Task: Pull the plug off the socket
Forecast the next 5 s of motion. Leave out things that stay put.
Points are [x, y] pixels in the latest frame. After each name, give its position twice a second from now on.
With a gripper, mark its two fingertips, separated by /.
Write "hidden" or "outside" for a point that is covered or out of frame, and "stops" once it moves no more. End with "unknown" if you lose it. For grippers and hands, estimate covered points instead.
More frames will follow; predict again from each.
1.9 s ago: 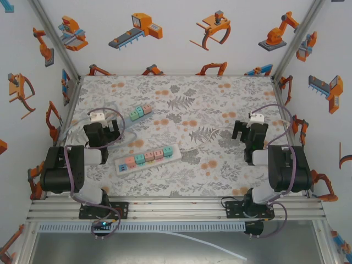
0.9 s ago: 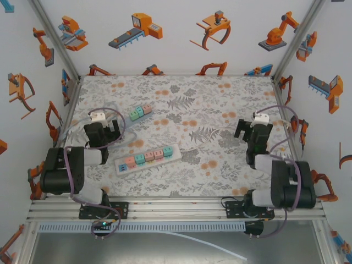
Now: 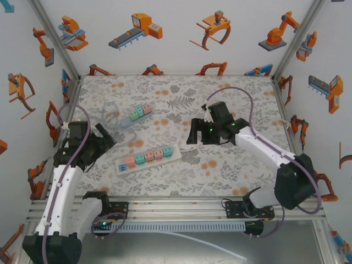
white power strip: [148, 160] [148, 160] [152, 158] [168, 161] [178, 164] stops
teal plug: [168, 152] [168, 152] [171, 151] [188, 157] [199, 163] stops
dusty pink plug: [158, 155] [158, 155] [162, 153] [179, 159] [189, 163] stops
dusty pink plug: [149, 157] [149, 157] [153, 156] [169, 159] [179, 163] stops
teal plug: [140, 159] [140, 159] [144, 158] [160, 160] [170, 163] stops
salmon plug: [130, 162] [130, 162] [134, 161] [150, 161] [160, 163] stops
robot's left gripper: [92, 148]/[107, 135] [101, 170]/[109, 162] [111, 162]/[116, 158] [132, 158]/[136, 155] [142, 157]/[148, 155] [136, 144]/[146, 142] [137, 142]/[151, 142] [137, 146]/[152, 145] [139, 154]/[149, 153] [143, 159]/[151, 157] [144, 158]/[152, 158]
robot's right gripper: [189, 132]/[202, 134] [175, 138]/[184, 140] [177, 139]/[183, 141] [199, 146]/[203, 148] [211, 154]/[215, 155] [203, 131]/[214, 128] [195, 159]/[199, 145] [192, 164]/[193, 154] [191, 163]/[191, 157] stops

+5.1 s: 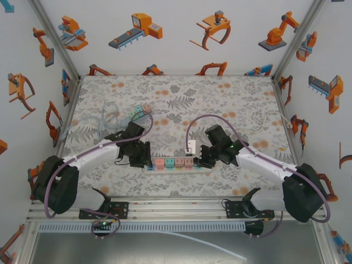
teal plug: [199, 163] [198, 161] [198, 157] [201, 153] [207, 148] [208, 147] [211, 149] [211, 150] hidden hidden hidden
robot's left gripper: [144, 158]/[152, 158] [144, 158]/[152, 158] [144, 157]/[152, 157] [140, 135]/[154, 136] [151, 127]/[165, 136] [152, 130]/[166, 138] [152, 130]/[166, 138] [145, 130]/[162, 136] [131, 138]/[149, 138] [130, 146]/[148, 144] [137, 154]/[148, 153]
robot's right gripper: [191, 163]/[191, 157] [191, 163]/[191, 157] [192, 159]/[193, 152] [195, 127]/[199, 124] [210, 127]/[214, 130] [210, 137]/[214, 140] [211, 140]/[217, 144] [215, 129]/[224, 133] [196, 138]/[204, 129] [183, 165]/[185, 153] [182, 166]/[183, 158]

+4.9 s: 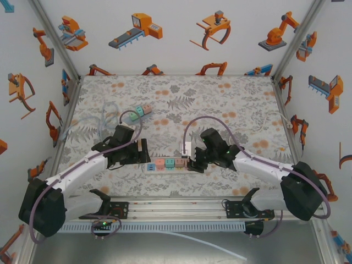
dusty pink plug: [189, 163] [189, 163] [189, 163] [189, 160] [189, 151] [193, 139] [195, 142] [194, 146] [196, 149] [199, 151] [199, 151]
robot's left gripper: [135, 152]/[148, 151] [143, 157]/[152, 156] [145, 157]/[154, 157] [146, 157]/[154, 156] [143, 157]/[153, 156] [146, 142]/[158, 143] [151, 134]/[164, 140] [150, 134]/[164, 139] [149, 135]/[163, 140] [145, 136]/[161, 140] [138, 136]/[155, 138]
robot's right gripper: [182, 167]/[183, 158] [182, 164]/[183, 158] [182, 164]/[183, 158] [183, 161]/[183, 155] [183, 153]/[185, 147] [191, 125]/[196, 124] [201, 134]/[205, 136] [196, 137]/[200, 140] [198, 139]/[204, 142] [202, 137]/[210, 140] [200, 129]/[209, 126]

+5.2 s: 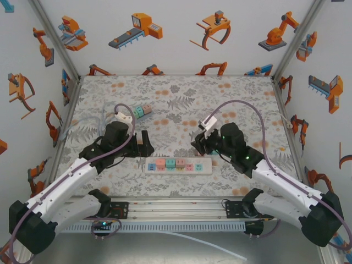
dusty pink plug: [180, 163] [180, 163] [180, 163] [180, 163] [180, 162] [180, 158] [181, 145] [186, 137] [186, 141] [183, 147] [185, 149]
robot's left gripper: [134, 140]/[152, 140] [132, 149]/[150, 149] [135, 156]/[150, 155] [138, 158]/[151, 157] [141, 157]/[153, 156] [141, 156]/[153, 156] [137, 152]/[150, 152] [142, 139]/[156, 144] [147, 136]/[162, 142] stops
robot's right gripper: [190, 136]/[196, 129] [177, 168]/[177, 157] [172, 168]/[173, 159] [172, 166]/[172, 159] [173, 164]/[173, 158] [172, 160]/[173, 153] [174, 141]/[178, 135] [190, 121]/[196, 121] [189, 133]/[193, 135] [186, 137]/[190, 140] [187, 139]/[193, 142]

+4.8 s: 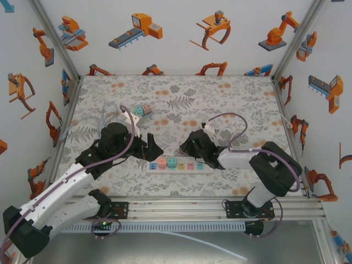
teal plug: [172, 163] [172, 163] [172, 163] [172, 163] [172, 163] [172, 163] [172, 163] [173, 161] [173, 160] [175, 153] [177, 139]
robot's left gripper: [147, 135]/[162, 142] [146, 135]/[161, 141] [136, 137]/[154, 140] [128, 141]/[147, 141] [130, 149]/[149, 147] [138, 153]/[150, 152] [142, 158]/[151, 157] [144, 158]/[153, 157] [147, 157]/[156, 157] [147, 157]/[156, 156] [142, 154]/[155, 154]
robot's right gripper: [186, 139]/[192, 142] [190, 137]/[197, 140] [193, 130]/[201, 129] [173, 154]/[177, 143] [165, 166]/[165, 155] [164, 165]/[165, 159] [164, 165]/[165, 159] [164, 164]/[165, 158] [166, 164]/[167, 158] [165, 156]/[166, 150] [172, 129]/[177, 127]

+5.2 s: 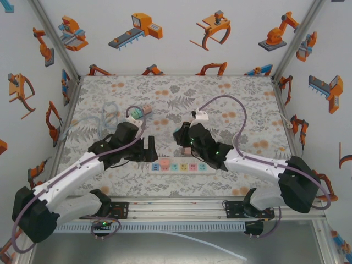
teal plug: [178, 134] [173, 141] [168, 148] stops
robot's left gripper: [141, 146]/[156, 147] [141, 140]/[157, 144] [140, 140]/[157, 145] [140, 142]/[157, 146] [137, 141]/[155, 144] [132, 145]/[150, 144] [132, 150]/[149, 148] [140, 155]/[152, 153] [143, 161]/[154, 159] [147, 160]/[158, 158] [144, 158]/[155, 157]
robot's right gripper: [178, 125]/[184, 126] [176, 134]/[181, 136] [171, 137]/[176, 140] [172, 137]/[179, 141] [177, 133]/[185, 138] [174, 137]/[183, 131] [159, 161]/[161, 150] [158, 165]/[158, 158] [158, 164]/[158, 158] [156, 162]/[156, 155] [155, 152]/[156, 146]

